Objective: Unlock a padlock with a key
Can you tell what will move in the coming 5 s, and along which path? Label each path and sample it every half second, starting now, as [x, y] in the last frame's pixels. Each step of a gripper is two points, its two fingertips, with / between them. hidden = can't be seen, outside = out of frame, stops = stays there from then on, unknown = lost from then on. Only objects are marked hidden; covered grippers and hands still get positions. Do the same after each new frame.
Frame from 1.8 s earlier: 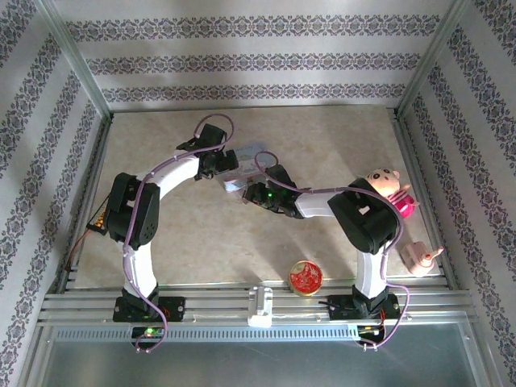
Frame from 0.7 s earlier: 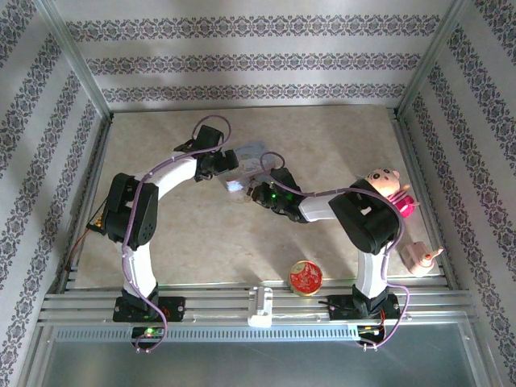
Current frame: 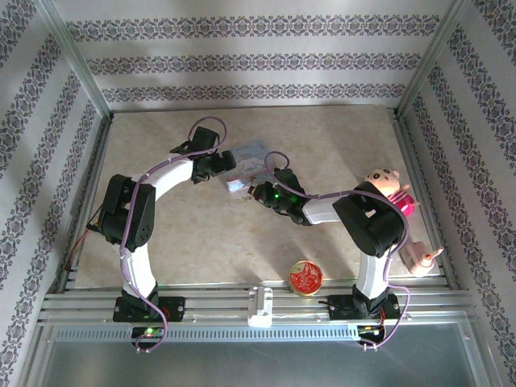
light blue tin box: [246, 166] [246, 165] [246, 165] [246, 165] [248, 163] [249, 162] [251, 161] [256, 162] [261, 166] [262, 172] [264, 174]
small black padlock: [251, 189] [248, 187] [249, 187] [250, 184] [253, 179] [258, 175] [263, 172] [268, 174] [272, 184] [271, 195] [272, 196]
small silver key: [248, 197] [245, 194] [246, 195] [246, 191] [249, 187] [254, 182] [260, 179] [267, 181] [270, 192] [269, 203] [271, 204]
robot's left gripper: [189, 172]/[214, 162] [188, 172]/[213, 162] [188, 172]/[213, 162] [188, 172]/[213, 162] [188, 172]/[213, 162] [188, 172]/[212, 162] [191, 171]/[212, 162] [186, 178]/[207, 170] [176, 169]/[201, 157] [204, 160]/[232, 159] [204, 162]/[231, 166]
robot's right gripper: [256, 189]/[256, 189] [251, 187]/[251, 187] [254, 187]/[254, 187] [252, 184]/[252, 184] [257, 178]/[257, 178] [263, 174]/[263, 174] [267, 170]/[267, 170] [282, 173]/[282, 173] [278, 183]/[278, 183] [275, 198]/[275, 198] [277, 199]/[277, 199]

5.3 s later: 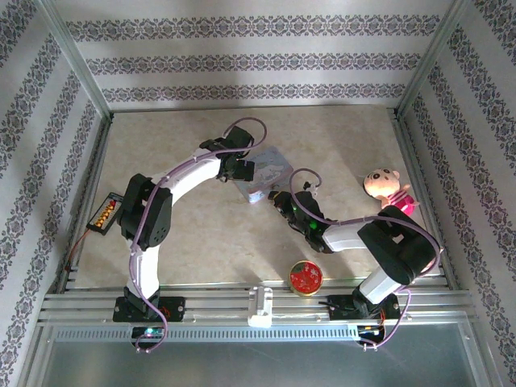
small black padlock: [273, 193] [277, 194] [274, 193] [272, 192] [276, 188] [282, 183] [294, 184] [303, 187] stops
small silver key: [272, 202] [277, 203] [274, 202] [271, 200] [276, 196] [283, 191] hidden hidden [308, 194] stops
robot's left gripper: [202, 164]/[230, 168] [201, 168]/[228, 170] [202, 171]/[229, 172] [203, 178]/[228, 176] [204, 180]/[229, 177] [205, 180]/[230, 177] [204, 178]/[228, 175] [194, 171]/[221, 167] [190, 190]/[217, 181] [201, 201]/[224, 187] [216, 200]/[234, 186]
robot's right gripper: [279, 193]/[279, 193] [282, 194]/[282, 194] [282, 195]/[282, 195] [279, 191]/[279, 191] [281, 184]/[281, 184] [285, 180]/[285, 180] [300, 181]/[300, 181] [318, 189]/[318, 189] [308, 184]/[308, 184] [313, 183]/[320, 186] [287, 143]/[303, 145]

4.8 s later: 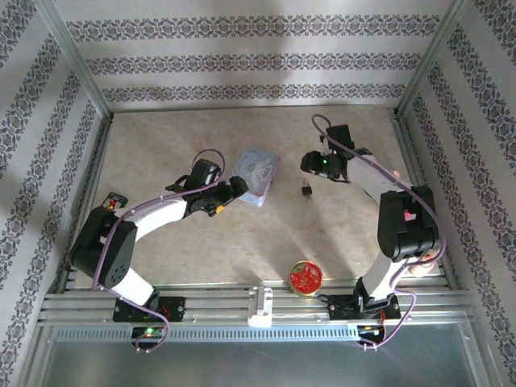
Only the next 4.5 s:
robot's left gripper: [210, 199]/[232, 184] [220, 196]/[237, 183] [219, 186]/[233, 176] [214, 175]/[228, 166] [215, 172]/[230, 162] [185, 165]/[208, 151] [135, 189]/[165, 180] [128, 190]/[158, 183] [135, 192]/[163, 186] [139, 182]/[167, 178]
robot's right gripper: [306, 164]/[319, 168] [268, 141]/[282, 141] [269, 153]/[278, 153] [274, 165]/[282, 166] [275, 170]/[285, 172] [301, 158]/[317, 163] [343, 179]/[373, 187] [350, 192]/[381, 196] [342, 186]/[371, 188] [336, 176]/[364, 177]

